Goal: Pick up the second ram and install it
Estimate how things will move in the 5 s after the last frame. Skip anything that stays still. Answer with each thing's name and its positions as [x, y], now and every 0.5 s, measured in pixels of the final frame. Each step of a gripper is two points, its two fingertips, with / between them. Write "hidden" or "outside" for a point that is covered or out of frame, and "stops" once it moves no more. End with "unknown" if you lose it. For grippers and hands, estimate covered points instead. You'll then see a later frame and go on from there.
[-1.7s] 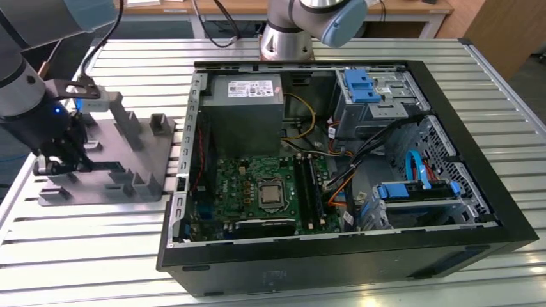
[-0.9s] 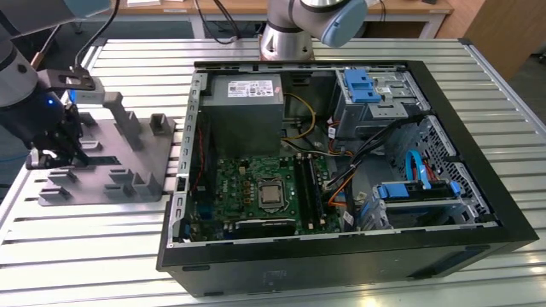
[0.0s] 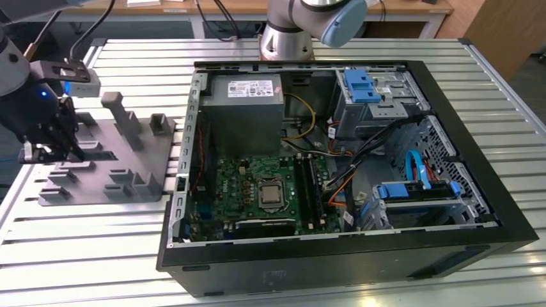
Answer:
blue RAM stick: [76, 157] [75, 155] [73, 153] [71, 150] [69, 148] [67, 145] [64, 144] [62, 142] [60, 139] [58, 136] [56, 133]
gripper: [81, 160]/[80, 162] [79, 157]/[78, 159] [77, 156]/[77, 158] [76, 154]/[75, 156] [74, 152]/[73, 154] [72, 149]/[71, 151] [70, 147]/[69, 149] [68, 145]/[67, 147] [66, 143]/[66, 145] [64, 141]/[63, 143] [62, 138]/[61, 140]

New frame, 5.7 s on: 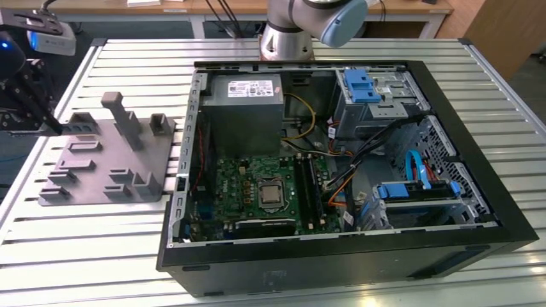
blue RAM stick: [53, 130] [50, 127] [48, 124] [45, 121] [42, 118] [39, 115] [36, 112] [32, 108] [30, 105] [26, 101] [23, 98]
gripper: [59, 134]/[58, 136] [56, 131]/[55, 133] [54, 128]/[53, 130] [51, 126]/[50, 128] [49, 122]/[48, 125] [46, 119]/[45, 121] [43, 116]/[42, 118] [41, 113]/[40, 115] [38, 110]/[37, 112] [35, 107]/[34, 109] [33, 104]/[31, 106]

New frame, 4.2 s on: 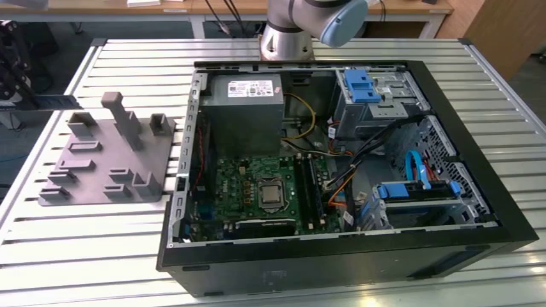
blue RAM stick: [28, 103] [25, 100] [22, 97] [19, 93] [15, 89] [12, 86] [10, 83] [7, 80] [4, 77] [2, 72] [0, 69]
gripper: [37, 108]/[35, 111] [34, 105]/[33, 108] [31, 102]/[30, 104] [29, 99]/[27, 101] [26, 96]/[24, 98] [23, 93]/[22, 95] [20, 89]/[19, 92] [18, 87]/[16, 89] [15, 83]/[14, 86] [12, 80]/[10, 82] [8, 75]/[6, 78]

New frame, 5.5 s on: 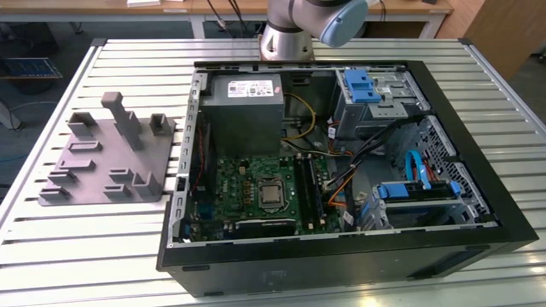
blue RAM stick: [0, 69] [8, 68] [20, 68] [32, 68] [45, 67] [57, 67] [68, 67] [79, 67] [90, 67] [99, 67] [108, 66]
gripper: [8, 75]/[7, 77] [17, 75]/[16, 77] [31, 75]/[30, 77] [43, 75]/[41, 77] [54, 74]/[53, 77] [66, 74]/[65, 76] [77, 74]/[76, 76] [88, 74]/[87, 76] [97, 73]/[96, 76] [106, 73]/[105, 76] [116, 73]/[115, 75]

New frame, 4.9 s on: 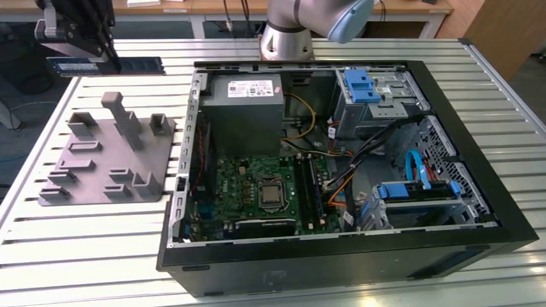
blue RAM stick: [106, 67] [117, 66] [129, 66] [140, 66] [149, 65] [159, 65] [169, 65] [179, 65] [189, 65] [199, 64] [208, 64]
gripper: [113, 73]/[113, 75] [124, 73]/[124, 75] [135, 73]/[134, 75] [145, 73]/[145, 75] [155, 72]/[154, 74] [164, 72]/[164, 74] [173, 72]/[173, 74] [183, 72]/[182, 74] [192, 72]/[192, 74] [202, 71]/[201, 74] [211, 71]/[211, 73]

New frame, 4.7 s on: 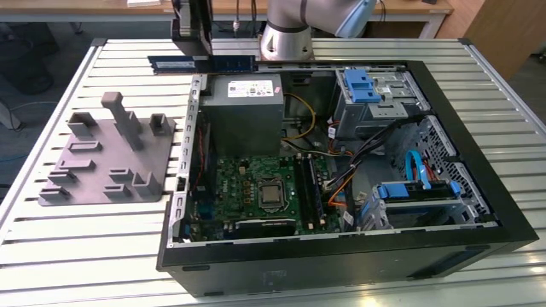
blue RAM stick: [202, 64] [212, 64] [221, 64] [229, 64] [237, 64] [246, 64] [254, 64] [262, 63] [270, 63] [279, 63] [284, 64]
gripper: [205, 71]/[205, 74] [215, 71]/[214, 73] [223, 71]/[223, 73] [231, 71]/[231, 73] [239, 71]/[239, 73] [248, 71]/[248, 73] [256, 71]/[256, 73] [264, 70]/[264, 73] [271, 70]/[271, 72] [279, 70]/[279, 72] [286, 70]/[286, 73]

